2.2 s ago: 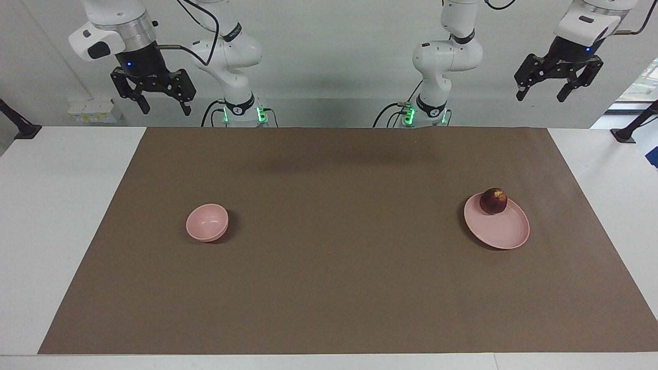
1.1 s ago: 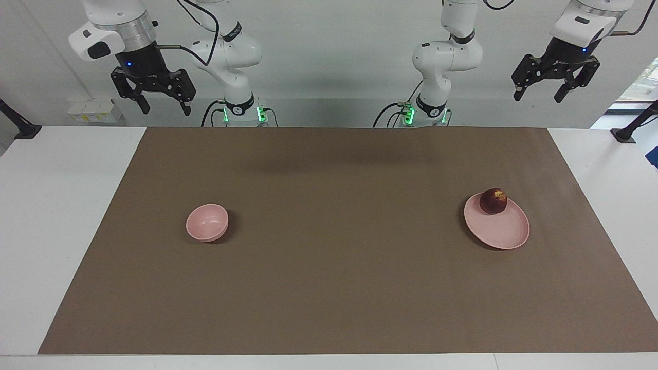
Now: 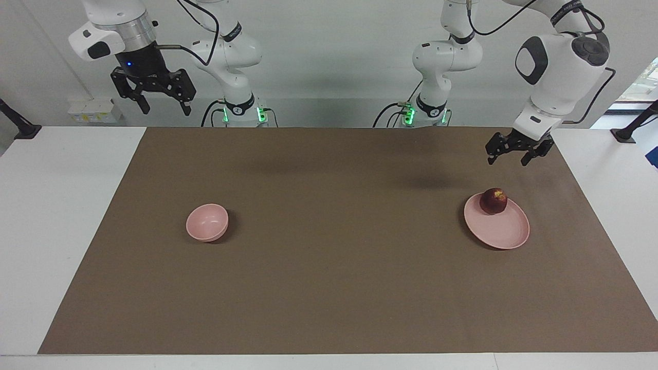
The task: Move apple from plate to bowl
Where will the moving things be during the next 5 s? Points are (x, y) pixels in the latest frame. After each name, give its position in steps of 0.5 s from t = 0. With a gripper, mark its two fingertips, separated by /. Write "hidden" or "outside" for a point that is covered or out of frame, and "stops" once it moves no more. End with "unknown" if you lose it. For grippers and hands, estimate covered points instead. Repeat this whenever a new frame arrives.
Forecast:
dark red apple: (493, 200) (493, 200) (493, 201) (494, 202) (484, 204) (449, 203) (411, 198) (377, 187) (355, 179) (350, 176) (347, 173)
robot's left gripper: (491, 163)/(522, 164) (491, 177)/(520, 179) (485, 198)/(509, 199) (488, 200)/(506, 202) (486, 201)/(503, 203) (447, 201)/(460, 206) (412, 193)/(419, 200) (369, 174)/(376, 183) (357, 169)/(366, 179) (347, 164)/(357, 175) (344, 163)/(355, 174)
robot's right gripper: (149, 111)/(187, 112) (149, 111)/(187, 112) (149, 111)/(187, 112) (168, 116)/(206, 114) (205, 144)/(240, 140) (262, 167)/(293, 165) (307, 179)/(332, 181) (328, 184)/(341, 194) (327, 173)/(342, 187) (331, 171)/(346, 185) (336, 172)/(349, 183)

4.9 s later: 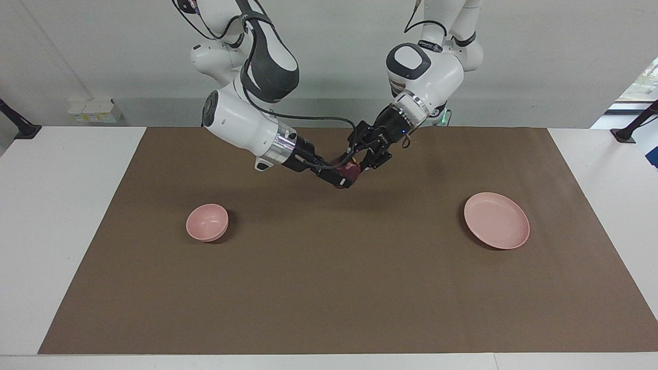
dark red apple: (347, 173) (346, 174) (337, 180) (285, 201) (209, 215) (204, 212) (203, 216) (204, 218) stops
robot's left gripper: (343, 162)/(353, 174) (345, 163)/(355, 174) (344, 157)/(359, 174) (366, 170)/(382, 186) (371, 174)/(390, 190) (375, 183)/(399, 195) (409, 190)/(439, 197) (417, 192)/(446, 199) (436, 196)/(465, 201) (437, 196)/(466, 201) (441, 195)/(471, 200)
robot's right gripper: (334, 171)/(349, 184) (337, 171)/(349, 183) (329, 177)/(340, 189) (274, 202)/(289, 211) (198, 217)/(220, 220) (191, 214)/(213, 216) (193, 217)/(215, 219) (191, 220)/(213, 222) (195, 223)/(217, 224) (188, 225)/(217, 226) (167, 200)/(200, 201)

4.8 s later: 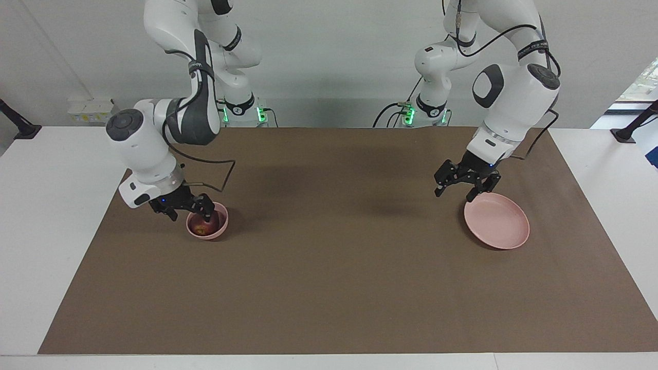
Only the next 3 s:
robot's left gripper: (438, 195)/(468, 200) (447, 195)/(479, 200) (478, 186)/(512, 188) (519, 142)/(554, 144) (525, 110)/(562, 111) (518, 100)/(555, 102) (518, 97)/(556, 97)
robot's right gripper: (174, 215)/(206, 217) (160, 161)/(194, 162) (142, 104)/(179, 105) stops

